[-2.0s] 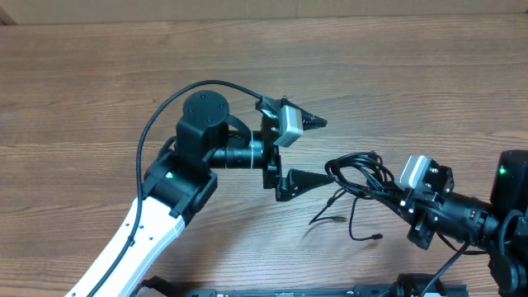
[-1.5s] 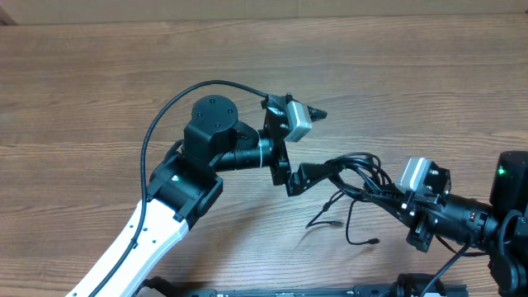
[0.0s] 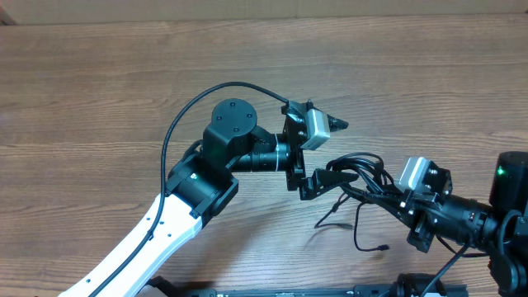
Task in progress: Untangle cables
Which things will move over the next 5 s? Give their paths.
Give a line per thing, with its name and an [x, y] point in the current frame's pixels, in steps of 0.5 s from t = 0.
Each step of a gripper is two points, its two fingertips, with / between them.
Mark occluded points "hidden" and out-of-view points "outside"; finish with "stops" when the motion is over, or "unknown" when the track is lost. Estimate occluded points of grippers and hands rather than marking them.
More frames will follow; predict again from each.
tangled black cable bundle: [360, 186] [360, 185] [363, 183] [365, 181] [366, 180] [366, 177] [358, 167] [351, 158] [348, 154] [342, 211] [344, 208]
robot's left gripper: [347, 128]/[357, 176] [341, 137]/[344, 163] [346, 146]/[348, 169] [348, 156]/[348, 157] [352, 157]/[353, 162] [353, 152]/[354, 153] [346, 131]/[346, 132] [326, 110]/[326, 110] [321, 109]/[321, 110] [293, 106]/[324, 123] [305, 127]/[325, 160]

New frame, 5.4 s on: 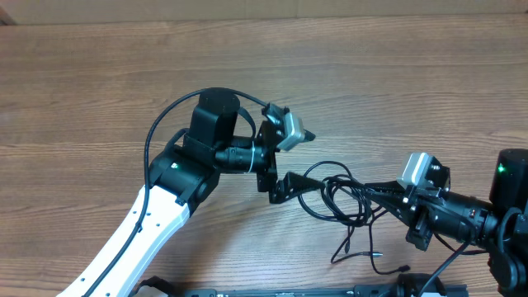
tangled black cable bundle: [345, 205] [337, 206] [343, 182] [351, 196] [347, 197] [343, 198] [346, 192] [339, 174] [334, 163] [333, 157] [331, 148]
robot's left gripper: [314, 140]/[323, 184] [321, 150]/[318, 201] [321, 180]/[321, 180] [335, 181]/[330, 205] [336, 181]/[331, 203] [335, 171]/[333, 191] [334, 179]/[334, 179] [326, 157]/[326, 157] [322, 147]/[322, 147] [324, 144]/[324, 144] [311, 126]/[311, 126]
robot's right gripper: [365, 189]/[365, 188] [359, 193]/[359, 193] [356, 195]/[356, 195] [356, 197]/[356, 197] [356, 198]/[356, 198] [356, 198]/[356, 198] [356, 198]/[356, 198] [359, 194]/[361, 189] [374, 178]/[374, 178] [388, 173]/[388, 173] [392, 167]/[392, 167]

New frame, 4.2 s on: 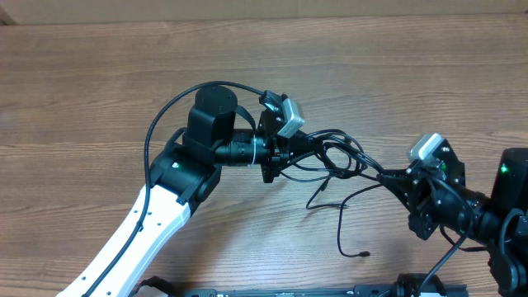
tangled black cable bundle: [334, 163] [332, 153] [330, 144] [328, 134] [332, 123] [334, 121] [336, 131] stops
robot's left gripper: [322, 147]/[322, 147] [320, 136]/[320, 136] [311, 125]/[311, 126] [309, 121]/[309, 121] [311, 110]/[311, 110] [314, 110]/[314, 110] [317, 120]/[317, 120] [318, 123]/[318, 123] [319, 125]/[319, 125] [319, 127]/[319, 127] [323, 126]/[323, 126]
robot's right gripper: [381, 175]/[381, 175] [392, 171]/[392, 171] [391, 166]/[391, 166] [366, 177]/[395, 153] [356, 187]/[388, 153] [371, 145]/[411, 137] [372, 128]/[410, 132] [387, 119]/[430, 127] [394, 121]/[439, 133] [380, 131]/[422, 132] [382, 138]/[428, 130]

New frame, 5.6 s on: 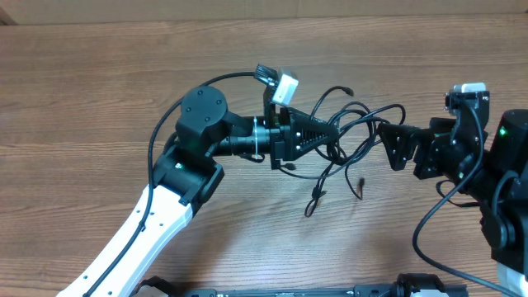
tangled black cable bundle: [348, 139] [352, 139] [353, 143] [357, 144] [351, 151] [340, 132] [330, 131] [319, 131] [307, 127] [295, 123] [302, 127]
robot's left gripper: [337, 133]/[337, 133] [345, 136]/[345, 136] [351, 150]/[351, 151] [351, 164]/[351, 164] [345, 163]/[345, 163] [325, 143]/[325, 143] [311, 145]/[311, 145] [306, 152]/[306, 153] [273, 131]/[273, 131] [274, 132]/[274, 132] [283, 140]/[283, 141]
robot's right gripper: [382, 128]/[428, 122] [389, 123]/[437, 119] [388, 115]/[435, 115] [403, 111]/[452, 119] [385, 118]/[432, 117] [391, 121]/[439, 118] [391, 104]/[436, 106] [362, 103]/[399, 96] [349, 118]/[378, 93] [365, 103]/[383, 76] [370, 101]/[370, 73]

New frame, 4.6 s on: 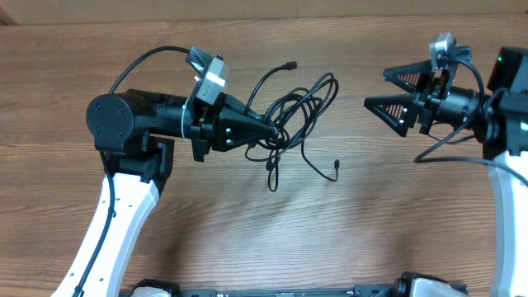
tangled black cable bundle: [293, 122] [304, 129] [315, 134] [319, 134] [323, 135] [327, 135] [331, 136] [334, 137] [335, 134] [339, 134] [345, 136]
robot's left gripper: [274, 132]/[274, 132] [286, 143]/[286, 143] [293, 148]/[293, 148] [299, 140]/[299, 140] [314, 148]/[314, 148] [318, 151]/[318, 152] [317, 154]/[317, 155] [319, 145]/[319, 146] [341, 159]/[341, 160] [348, 166]/[348, 166] [343, 180]/[343, 181]
robot's right gripper: [367, 102]/[382, 74] [371, 102]/[370, 73] [364, 106]/[360, 77] [363, 107]/[359, 79] [363, 107]/[359, 79] [363, 106]/[360, 76] [363, 104]/[361, 74] [356, 109]/[352, 79] [348, 90]/[364, 75] [359, 79]/[388, 79] [375, 75]/[411, 81]

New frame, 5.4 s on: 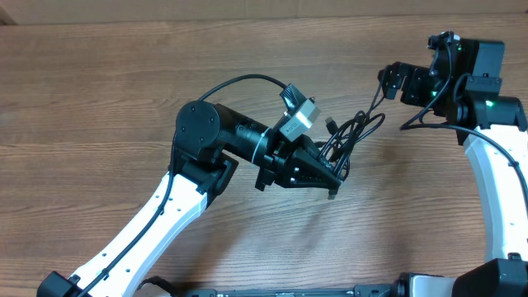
tangled black cable bundle: [346, 143] [348, 137] [353, 130] [341, 120] [343, 118] [347, 118] [334, 128] [312, 133] [317, 137] stops
robot's left gripper: [340, 186]/[340, 186] [331, 174]/[331, 174] [320, 160]/[320, 160] [294, 135]/[294, 135] [294, 135]/[294, 135] [296, 137]/[296, 137] [295, 139]/[295, 139] [296, 132]/[296, 132] [303, 141]/[303, 141] [299, 144]/[299, 144] [299, 140]/[299, 140]
robot's right gripper: [384, 75]/[422, 83] [404, 78]/[447, 89] [430, 84]/[472, 100] [429, 89]/[471, 105] [434, 91]/[475, 112] [446, 78]/[486, 102] [425, 77]/[465, 91] [385, 102]/[417, 97] [394, 70]/[427, 67] [388, 72]/[409, 78] [383, 82]/[389, 82]

